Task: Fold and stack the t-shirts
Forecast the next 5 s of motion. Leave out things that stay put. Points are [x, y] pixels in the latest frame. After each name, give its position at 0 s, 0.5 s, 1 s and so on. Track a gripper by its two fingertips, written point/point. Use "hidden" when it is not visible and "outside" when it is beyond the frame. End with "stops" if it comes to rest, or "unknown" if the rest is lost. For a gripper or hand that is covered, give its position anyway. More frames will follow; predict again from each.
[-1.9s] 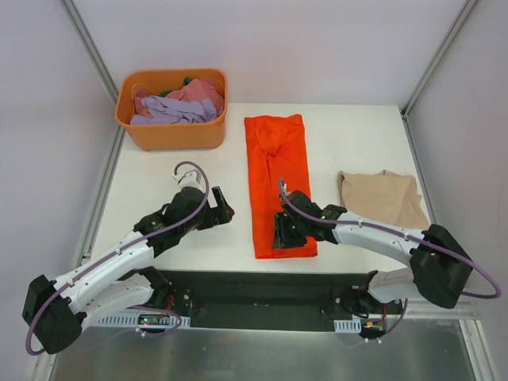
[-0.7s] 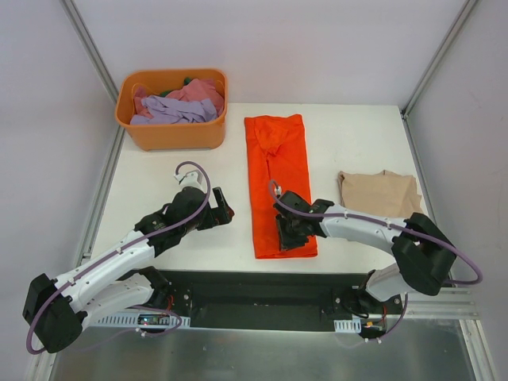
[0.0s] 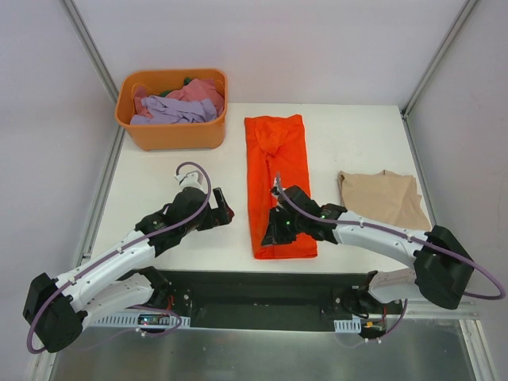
orange t-shirt: [279, 187] [280, 191] [281, 191] [281, 190] [281, 190] [281, 191] [281, 192] [281, 193] [277, 196] [274, 185] [273, 173]
robot's left gripper: [207, 218]/[232, 212] [210, 220]/[235, 217] [227, 250]/[249, 248] [248, 259]/[265, 257] [262, 259]/[269, 258] [267, 258]/[268, 258] [264, 260]/[264, 260] [264, 259]/[265, 259] [256, 263]/[257, 263] [257, 238]/[258, 238] [256, 198]/[257, 198]
robot's right gripper: [262, 244]/[262, 244] [278, 259]/[279, 259] [273, 246]/[286, 248] [300, 234]/[323, 239] [316, 239]/[340, 245] [315, 248]/[340, 255] [314, 254]/[326, 257] [317, 256]/[320, 257] [308, 257]/[308, 257] [305, 231]/[305, 231] [299, 189]/[299, 189]

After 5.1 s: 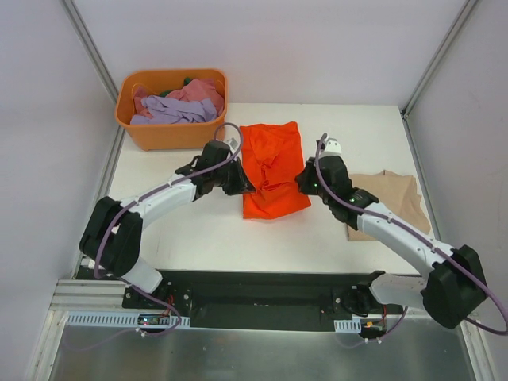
robot's left gripper: [254, 189]/[255, 189] [251, 175]/[252, 174] [251, 174]/[253, 174] [241, 171]/[262, 163] [254, 177]/[276, 171] [255, 188]/[276, 181] [251, 197]/[274, 196] [239, 215]/[255, 213] [250, 214]/[251, 214] stops
robot's right gripper: [298, 177]/[298, 177] [297, 162]/[297, 162] [297, 162]/[297, 162] [288, 155]/[308, 159] [274, 173]/[292, 176] [288, 196]/[309, 202] [309, 195]/[333, 198] [307, 207]/[330, 210] [305, 212]/[328, 215] [303, 208]/[314, 210] [307, 209]/[307, 209]

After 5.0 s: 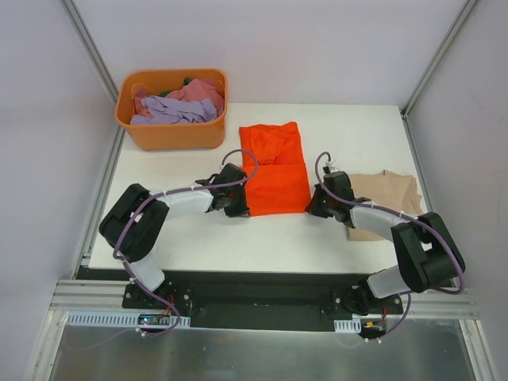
orange t-shirt: [275, 170] [275, 186] [276, 226] [277, 230] [279, 226] [282, 223] [284, 220] stops
robot's left gripper: [249, 214]/[249, 214] [242, 221]/[242, 221] [233, 237]/[234, 237] [235, 224]/[236, 224] [242, 204]/[242, 204] [250, 192]/[251, 192] [254, 190]/[255, 190] [256, 189]/[258, 188] [239, 182]/[263, 179] [260, 213]/[282, 214] [256, 226]/[278, 224]
robot's right gripper: [307, 209]/[307, 209] [305, 220]/[305, 220] [300, 256]/[300, 256] [307, 243]/[307, 243] [315, 226]/[315, 226] [322, 213]/[322, 213] [323, 203]/[323, 203] [322, 201]/[322, 201] [311, 189]/[335, 196] [295, 202]/[316, 207] [293, 196]/[315, 201]

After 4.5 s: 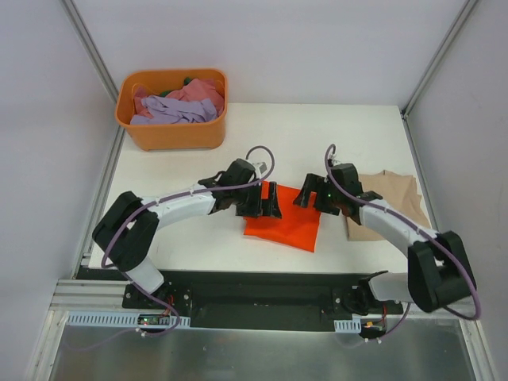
orange t-shirt: [284, 216] [283, 216] [281, 216] [279, 216] [275, 218] [270, 220] [305, 216] [341, 205] [357, 196] [361, 195] [367, 198]
robot's left gripper: [259, 215]/[281, 216] [256, 226]/[278, 224] [262, 197]/[284, 196] [259, 197]/[280, 192] [253, 196]/[274, 192] [224, 213]/[247, 211] [205, 215]/[230, 211] [194, 215]/[220, 210] [189, 216]/[215, 210] stops
robot's right gripper: [295, 202]/[316, 207] [293, 196]/[315, 200] [303, 204]/[326, 210] [296, 215]/[316, 222] [290, 220]/[308, 222] [289, 219]/[290, 219] [327, 210]/[328, 210] [363, 192]/[364, 192] [372, 185]/[372, 185] [380, 182]/[380, 182] [388, 192]/[389, 192]

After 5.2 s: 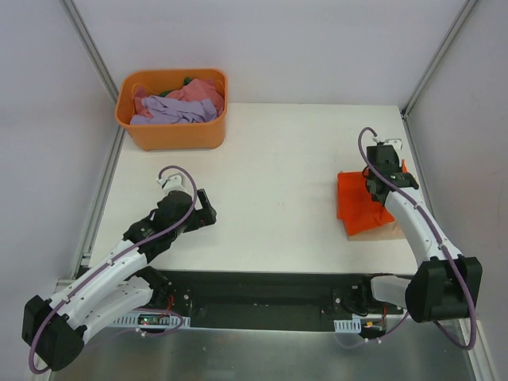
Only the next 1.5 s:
robot's right gripper: [394, 191]/[395, 191] [384, 196]/[411, 199] [381, 178]/[410, 187] [328, 200]/[349, 205]

